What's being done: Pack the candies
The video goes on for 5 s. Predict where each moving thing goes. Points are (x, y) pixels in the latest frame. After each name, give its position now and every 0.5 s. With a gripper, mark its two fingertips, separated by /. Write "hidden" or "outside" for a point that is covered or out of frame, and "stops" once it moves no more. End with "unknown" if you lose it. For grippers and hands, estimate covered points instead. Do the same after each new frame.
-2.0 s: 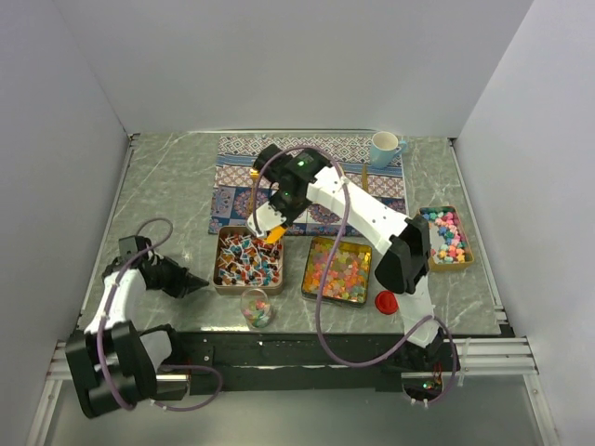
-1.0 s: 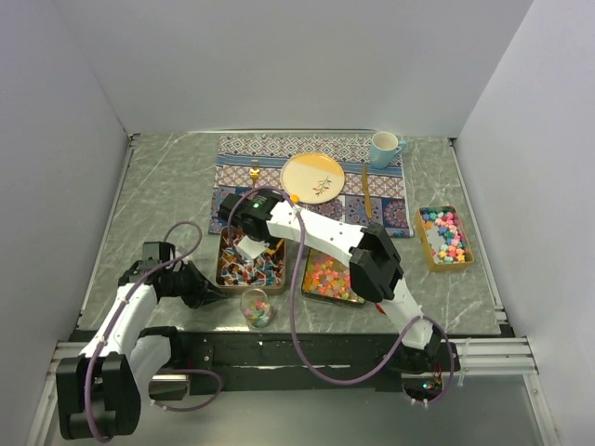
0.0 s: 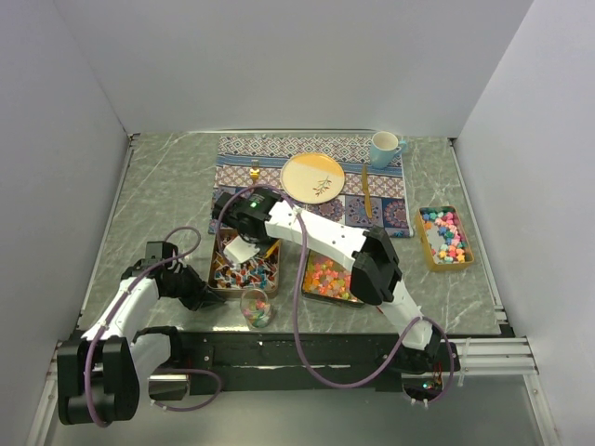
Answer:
yellow scoop: (276, 238) (272, 249) (261, 254) (251, 265) (246, 266) (244, 263) (244, 262) (250, 257) (257, 223) (281, 244) (295, 265)
robot's left gripper: (223, 299)/(223, 299) (223, 299)/(223, 299) (222, 298)/(222, 298) (222, 297)/(222, 297) (222, 297)/(222, 297) (218, 269)/(221, 266) (200, 246)/(208, 241) (189, 239)/(199, 232) (177, 231)/(189, 221) (173, 225)/(186, 214) (171, 229)/(186, 218)
robot's right gripper: (284, 227)/(278, 222) (294, 232)/(289, 226) (282, 236)/(277, 231) (270, 250)/(265, 245) (266, 261)/(262, 255) (268, 264)/(265, 258) (266, 264)/(263, 258) (273, 260)/(271, 254) (281, 232)/(280, 224) (307, 239)/(305, 231) (327, 264)/(323, 256)

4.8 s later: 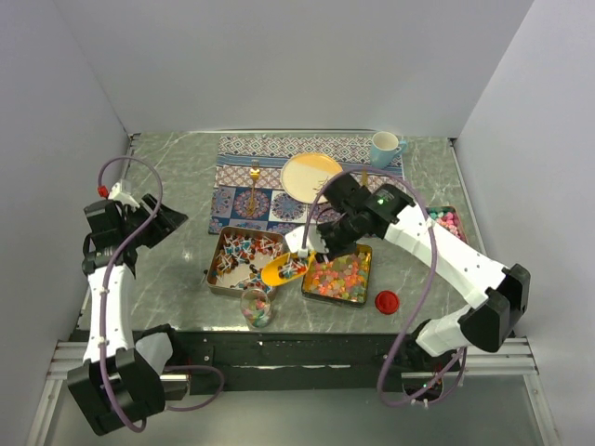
yellow scoop: (297, 262) (291, 270) (286, 272) (284, 274) (313, 263) (347, 254) (400, 238) (456, 242) (470, 243) (464, 232) (450, 229)
robot's left gripper: (171, 227)/(185, 216) (172, 233)/(187, 222) (173, 234)/(189, 223) (173, 233)/(188, 222) (177, 232)/(190, 220) (186, 236)/(197, 223) (185, 228)/(196, 214) (195, 209)/(205, 196) stops
robot's right gripper: (326, 257)/(322, 249) (320, 262)/(315, 254) (314, 260)/(309, 253) (315, 256)/(310, 248) (320, 247)/(315, 239) (391, 251)/(387, 244) (411, 200)/(412, 192) (483, 254)/(489, 248) (490, 269)/(497, 264) (481, 246)/(487, 241) (455, 242)/(461, 238)

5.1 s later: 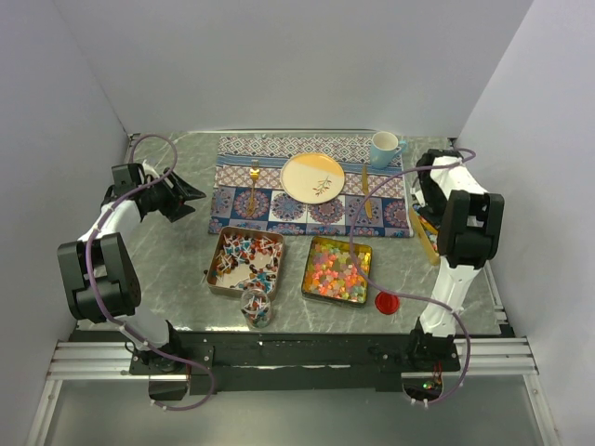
yellow scoop: (446, 230) (437, 236) (436, 241) (435, 239) (439, 234) (424, 192) (341, 221) (296, 255) (284, 271) stops
robot's left gripper: (195, 209)/(205, 195) (192, 207)/(204, 195) (190, 204)/(202, 193) (190, 199)/(202, 189) (191, 197)/(203, 187) (189, 189)/(201, 179) (173, 189)/(188, 179) (159, 199)/(177, 190) (156, 203)/(174, 193) stops
robot's right gripper: (451, 245)/(457, 241) (438, 255)/(445, 253) (434, 259)/(441, 257) (431, 259)/(437, 258) (438, 258)/(444, 257) (428, 216)/(434, 212) (359, 242)/(361, 234) (329, 252)/(326, 244) (321, 256)/(317, 248) (319, 254)/(313, 247) (313, 247)/(307, 240)

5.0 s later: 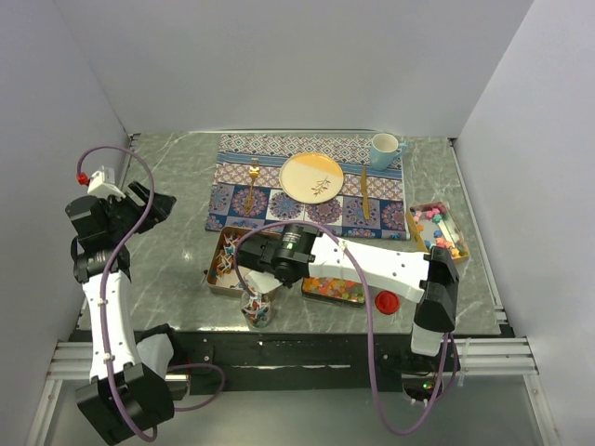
yellow scoop: (281, 273) (283, 270) (280, 269) (280, 268) (295, 245) (346, 207) (398, 168) (422, 151) (419, 160) stops
robot's left gripper: (155, 207)/(173, 197) (154, 206)/(172, 197) (153, 208)/(171, 198) (152, 208)/(170, 198) (151, 207)/(169, 196) (149, 203)/(167, 192) (161, 210)/(181, 205) (163, 211)/(184, 206) (159, 204)/(181, 200) (172, 207)/(193, 205) (194, 205)/(215, 210)
robot's right gripper: (313, 247)/(307, 240) (309, 246)/(303, 239) (306, 245)/(300, 238) (307, 243)/(300, 237) (319, 224)/(314, 216) (408, 179)/(415, 175) (421, 177)/(427, 176) (422, 173)/(429, 172) (418, 182)/(435, 179) (426, 177)/(448, 172) (403, 303)/(402, 277)

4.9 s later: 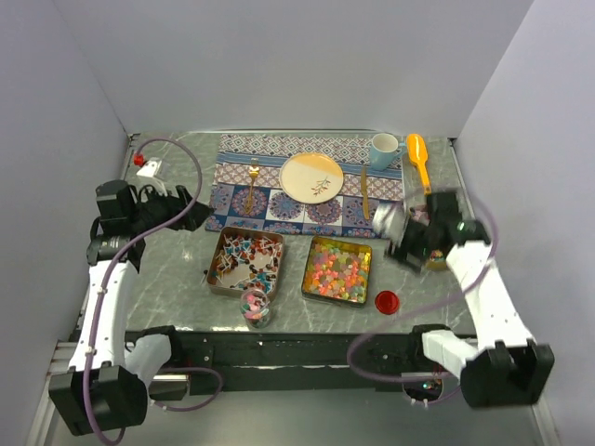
red jar lid: (387, 302) (387, 302) (387, 302) (387, 302) (382, 279) (318, 270) (259, 286) (254, 296) (255, 303) stops
robot's left gripper: (191, 203)/(212, 208) (197, 210)/(218, 213) (193, 215)/(213, 215) (192, 215)/(212, 215) (194, 212)/(213, 212) (179, 208)/(198, 198) (166, 209)/(186, 196) (163, 210)/(181, 196) stops
robot's right gripper: (400, 264)/(409, 240) (401, 315)/(393, 290) (396, 315)/(386, 292) (391, 313)/(382, 293) (401, 292)/(394, 269) (314, 270)/(305, 246) (257, 293)/(244, 272) (264, 302)/(250, 281) (264, 307)/(250, 287) stops

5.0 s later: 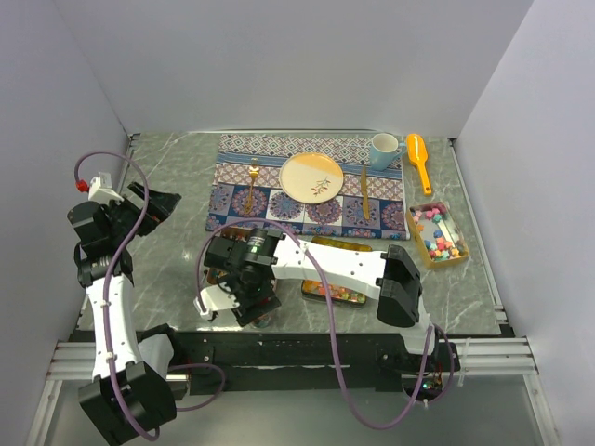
robot's left gripper: (160, 210)/(178, 195) (161, 208)/(178, 194) (165, 208)/(183, 196) (165, 213)/(184, 202) (163, 212)/(183, 202) (163, 214)/(185, 205) (173, 219)/(199, 223) (201, 296)/(230, 308) (178, 251)/(203, 251) (182, 231)/(206, 220) (200, 245)/(226, 245)
robot's right gripper: (267, 312)/(251, 288) (285, 313)/(269, 284) (276, 268)/(276, 268) (247, 297)/(247, 297) (256, 306)/(256, 306) (253, 308)/(253, 308) (274, 243)/(274, 242) (317, 241)/(333, 216) (314, 262)/(322, 242) (302, 260)/(316, 242) (309, 238)/(328, 222)

